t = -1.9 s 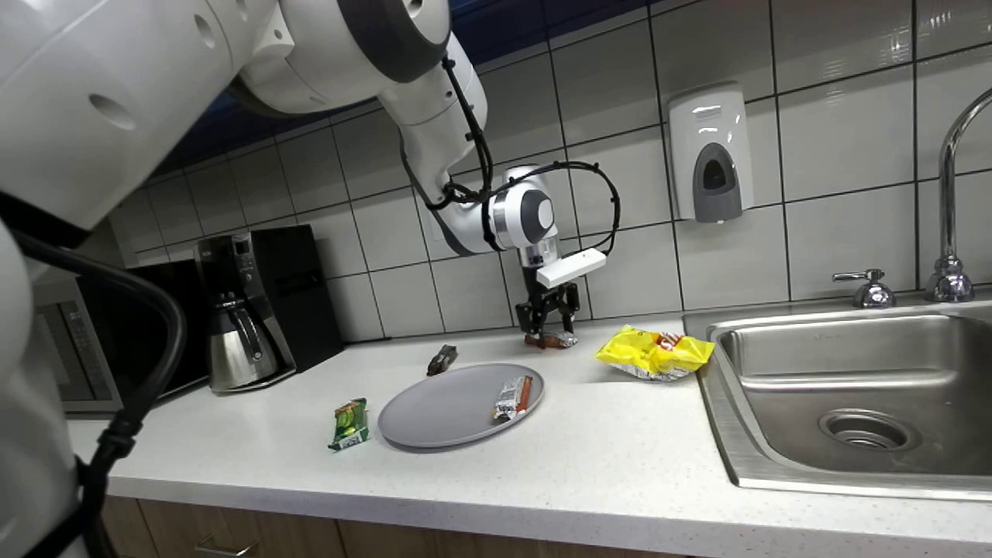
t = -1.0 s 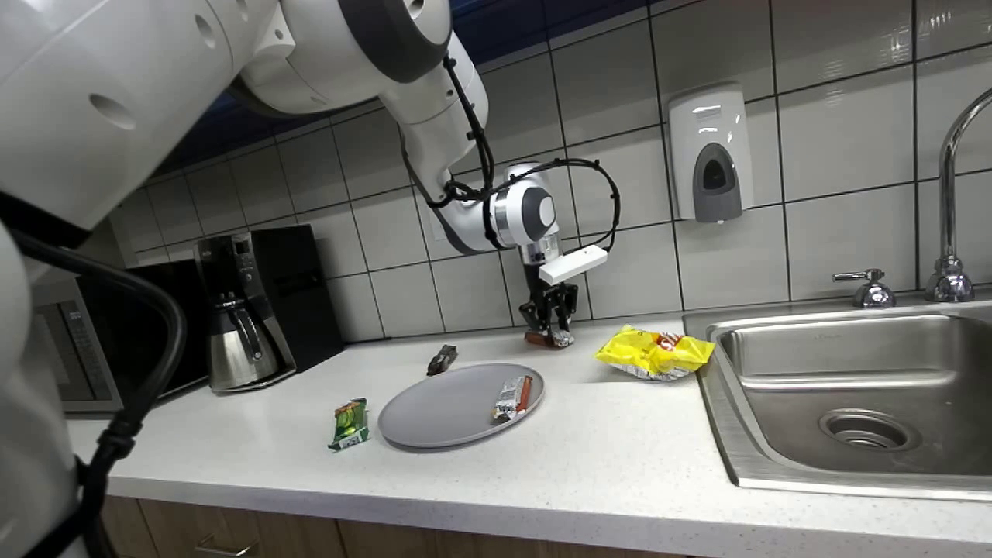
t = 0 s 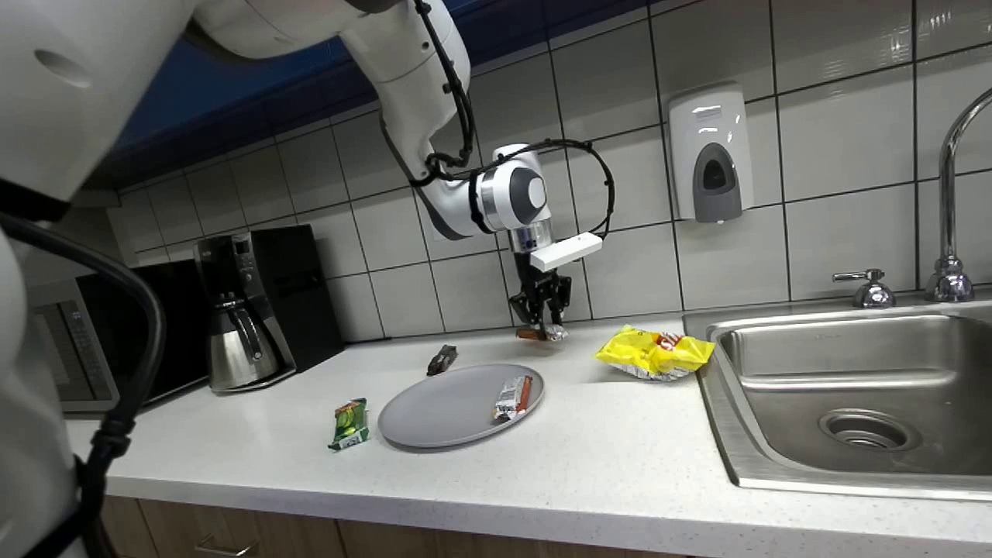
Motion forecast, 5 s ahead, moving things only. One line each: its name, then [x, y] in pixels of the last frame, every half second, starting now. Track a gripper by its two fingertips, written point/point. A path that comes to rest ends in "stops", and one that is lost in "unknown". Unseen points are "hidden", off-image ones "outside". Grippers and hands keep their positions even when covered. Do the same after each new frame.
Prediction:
orange and white snack bar: [541, 332] [531, 335] [514, 340] [499, 348] [495, 366] [492, 374] stops
gripper: [558, 331]/[544, 339] [547, 334]/[532, 342] [531, 338]/[515, 347] [516, 345]/[499, 353] [512, 364]/[495, 373] [509, 370]/[492, 379] [510, 363]/[485, 377] [519, 343]/[484, 363] [525, 337]/[490, 357] stops

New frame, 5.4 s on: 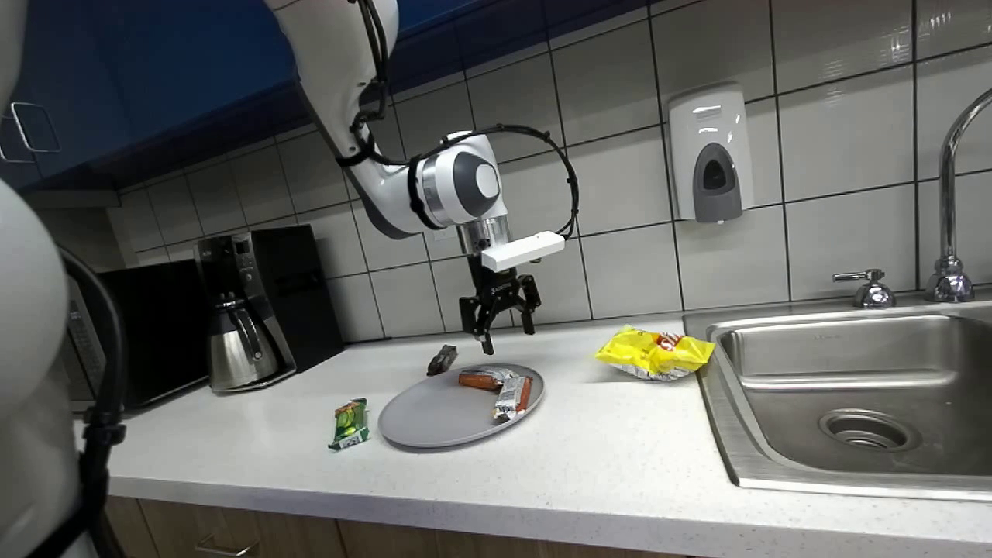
gripper: [527, 335]/[492, 353] [526, 335]/[490, 354] [500, 327]/[462, 346] [488, 328]/[448, 347] [485, 332]/[446, 350] [478, 337]/[441, 353] [468, 332]/[433, 349] [462, 347]/[426, 363] [460, 353]/[429, 366] [449, 358]/[439, 363] [447, 357]/[439, 360]

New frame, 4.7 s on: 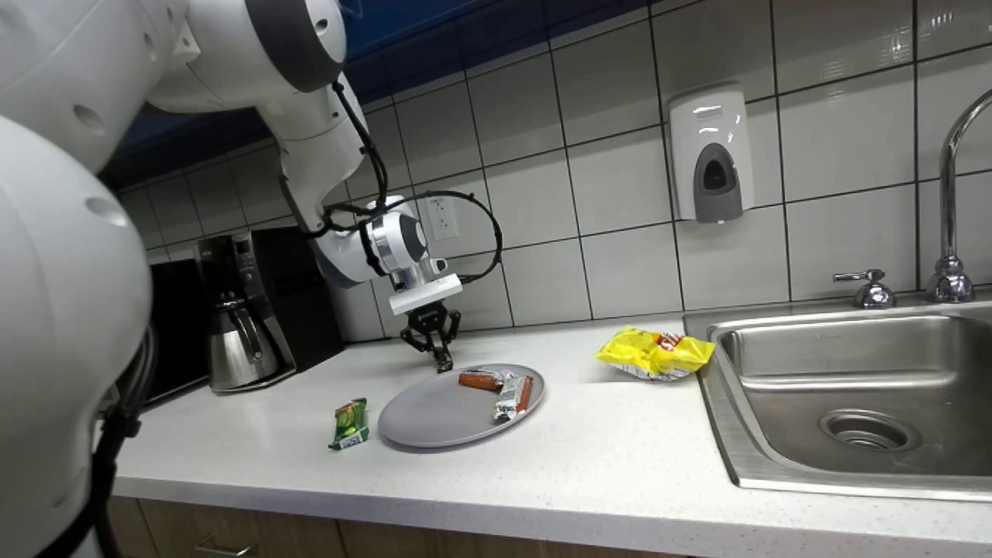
dark brown candy bar: [442, 360] [437, 348] [429, 342] [425, 347] [453, 363] [460, 379] [460, 387] stops
gripper: [448, 359]/[440, 362] [443, 350]/[436, 354] [434, 343]/[427, 346] [428, 349]/[420, 354] [452, 366]/[445, 370] [459, 380]/[452, 384] [465, 370]/[442, 385] [458, 346]/[420, 371] [428, 343]/[384, 367] [392, 355]/[344, 379] [376, 373]/[324, 397]

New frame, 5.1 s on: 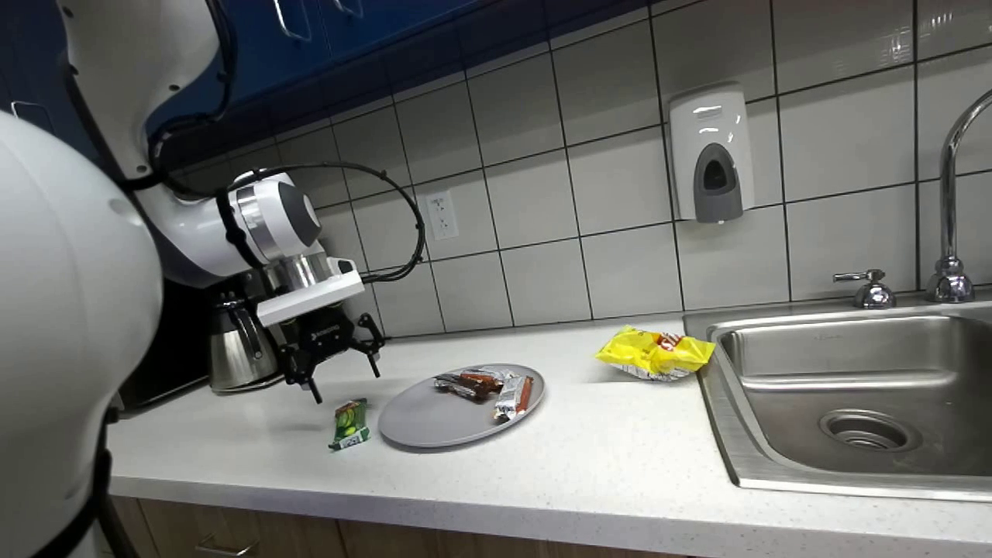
green granola bar packet: [350, 425] [350, 425] [350, 425] [350, 425] [350, 425] [348, 424] [346, 412] [356, 394] [378, 390] [399, 393] [410, 406]
gripper: [374, 375]/[322, 399] [370, 394]/[316, 418] [371, 402]/[317, 425] [374, 408]/[320, 430] [371, 412]/[328, 430] [362, 418]/[338, 428] [360, 407]/[336, 417] [366, 386]/[342, 396] [395, 385]/[371, 397] [419, 388]/[396, 400] [426, 383]/[388, 402]

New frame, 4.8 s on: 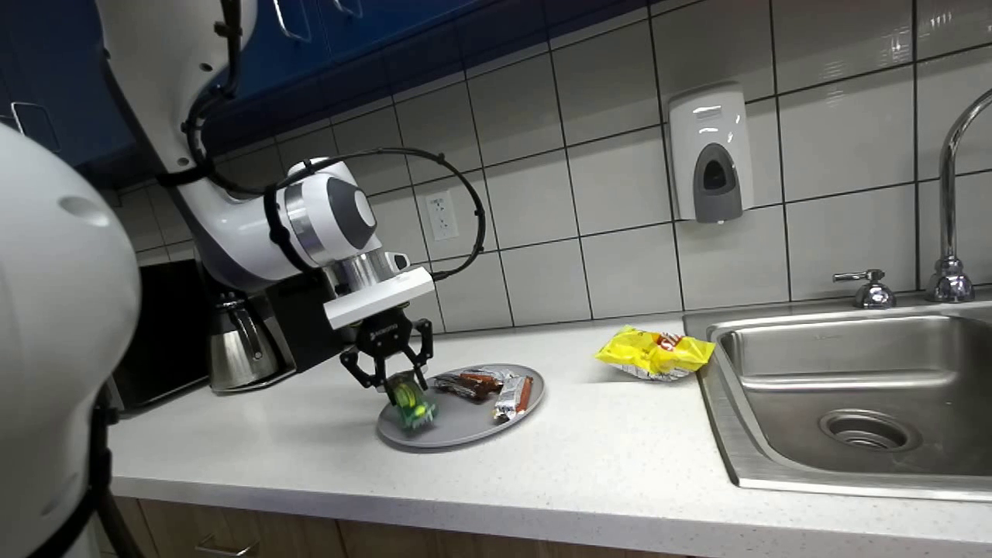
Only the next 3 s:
gripper: [421, 388]/[395, 401] [430, 373]/[379, 399] [426, 360]/[374, 386] [425, 331]/[372, 357] [424, 306]/[370, 332] [428, 300]/[372, 327] [429, 300]/[372, 327]

